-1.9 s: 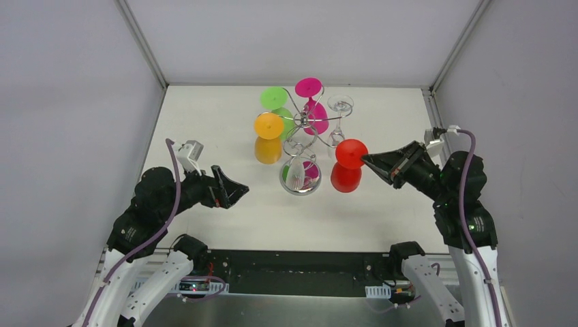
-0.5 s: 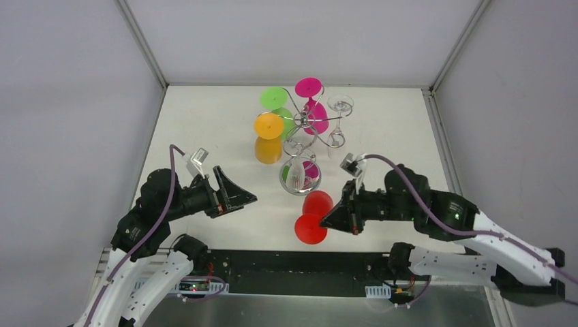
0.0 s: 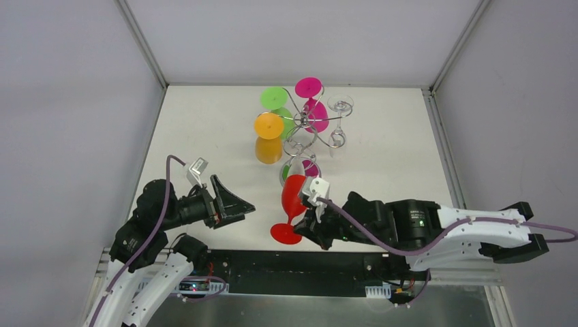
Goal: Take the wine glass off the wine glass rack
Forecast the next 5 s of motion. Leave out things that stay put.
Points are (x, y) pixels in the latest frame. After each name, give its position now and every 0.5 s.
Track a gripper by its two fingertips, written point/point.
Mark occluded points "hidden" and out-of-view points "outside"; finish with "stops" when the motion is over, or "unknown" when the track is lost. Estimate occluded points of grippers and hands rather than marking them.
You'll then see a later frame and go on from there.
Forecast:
red wine glass: (293, 206) (271, 204) (256, 206) (251, 201) (250, 198) (254, 200) (268, 205) (286, 223) (301, 241) stops
robot's left gripper: (245, 215)/(254, 206) (247, 222)/(254, 214) (248, 225)/(254, 219) (251, 225)/(254, 221) (253, 223)/(254, 222) (255, 225)/(255, 225) (263, 227)/(263, 226) (277, 246)/(277, 246) (289, 262)/(289, 263) stops
robot's right gripper: (294, 228)/(294, 228) (275, 237)/(275, 237) (261, 242)/(261, 242) (254, 238)/(254, 238) (250, 234)/(250, 234) (251, 241)/(255, 227) (283, 225)/(292, 207) (307, 202)/(318, 190) (316, 211)/(326, 201) (323, 219)/(331, 209) (316, 225)/(320, 218)

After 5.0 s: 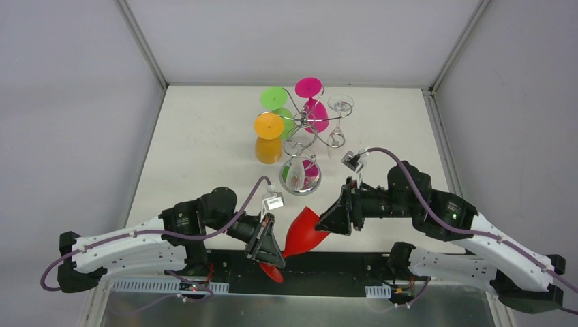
red wine glass: (298, 240) (298, 243) (298, 245) (298, 248) (300, 249) (317, 228) (343, 202) (375, 173) (386, 148) (390, 131) (387, 127)
robot's left gripper: (285, 264)/(285, 264) (284, 265)/(284, 266) (284, 267)/(284, 267) (283, 264)/(282, 270) (282, 262)/(281, 269) (269, 234)/(273, 246) (258, 225)/(268, 237) (243, 213)/(257, 225) (229, 203)/(246, 214) (218, 200)/(235, 211) (214, 201)/(232, 211)
robot's right gripper: (315, 225)/(319, 219) (313, 232)/(314, 228) (313, 234)/(313, 233) (312, 236)/(312, 236) (312, 237)/(312, 237) (322, 226)/(322, 226) (341, 196)/(341, 196) (369, 163)/(369, 163) (383, 133)/(383, 133) (385, 115)/(385, 115) (382, 111)/(382, 111)

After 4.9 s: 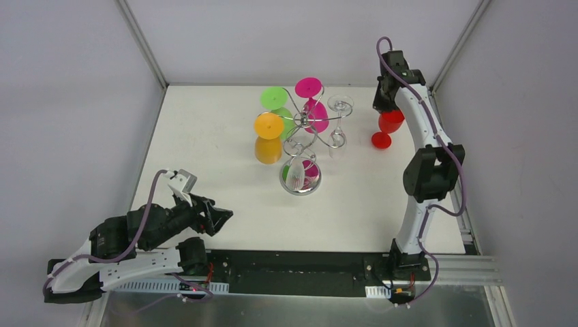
robot's right gripper: (382, 111)/(382, 111) (381, 113)/(381, 113) (378, 112)/(385, 114) (383, 105)/(395, 108) (387, 91)/(403, 99) (373, 100)/(389, 110) (358, 92)/(369, 104) (354, 88)/(362, 101) (349, 89)/(356, 100) (346, 92)/(351, 101) (343, 96)/(347, 103)

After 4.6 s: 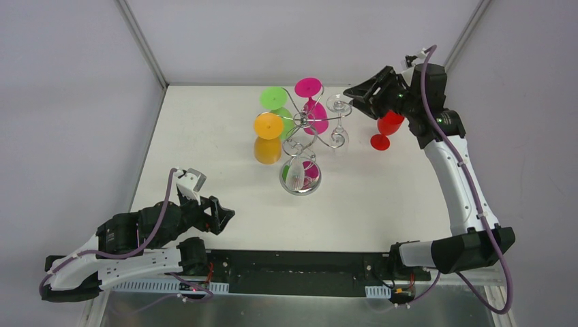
clear champagne flute: (339, 125) (339, 124) (340, 124) (341, 124) (345, 122) (347, 125) (339, 124) (332, 122) (334, 116) (339, 113) (357, 119)
robot's right gripper: (345, 92)/(351, 101) (343, 97)/(346, 103) (343, 102)/(343, 102) (344, 102)/(344, 102) (352, 102)/(352, 102) (356, 103)/(356, 103) (353, 100)/(353, 101) (341, 101)/(341, 101) (339, 93)/(339, 93) (344, 88)/(344, 88) (368, 95)/(368, 95)

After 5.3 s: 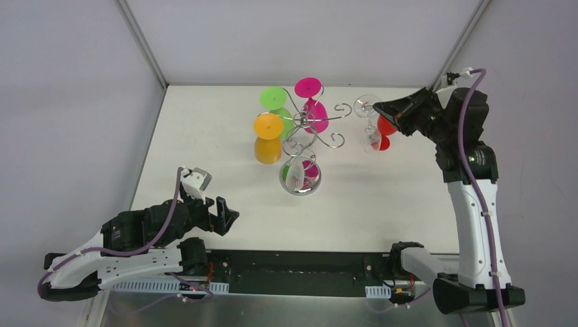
clear champagne flute: (370, 124) (360, 150) (343, 181) (311, 216) (281, 218) (254, 213) (235, 208) (228, 198) (232, 193) (238, 195) (247, 204)
robot's left gripper: (214, 200)/(238, 212) (219, 204)/(243, 216) (229, 210)/(248, 219) (234, 216)/(251, 220) (225, 218)/(235, 213) (226, 217)/(235, 211) (231, 216)/(239, 210) (238, 215)/(242, 213) (239, 214)/(241, 214) (243, 216)/(244, 215) (248, 224)/(249, 224)
robot's right gripper: (377, 105)/(377, 106) (375, 136)/(375, 136) (351, 171)/(351, 171) (313, 215)/(313, 215) (282, 236)/(282, 236) (256, 243)/(256, 243) (236, 245)/(236, 245) (227, 240)/(227, 240) (230, 235)/(230, 234) (233, 237)/(233, 235) (246, 236)/(251, 216)

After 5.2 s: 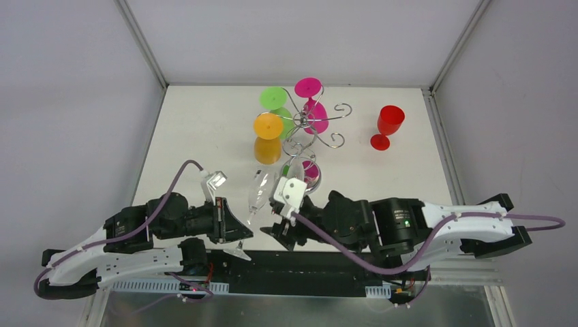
clear champagne flute: (253, 210) (255, 225) (257, 238) (257, 244) stops
robot's left gripper: (252, 233)/(253, 233) (252, 250)/(253, 251) (247, 259)/(247, 260) (245, 264)/(245, 266) stops
robot's right gripper: (261, 225)/(270, 203) (285, 193)/(298, 178) (298, 200)/(308, 190) (287, 210)/(294, 203) (284, 220)/(288, 214) (281, 226)/(283, 223) stops

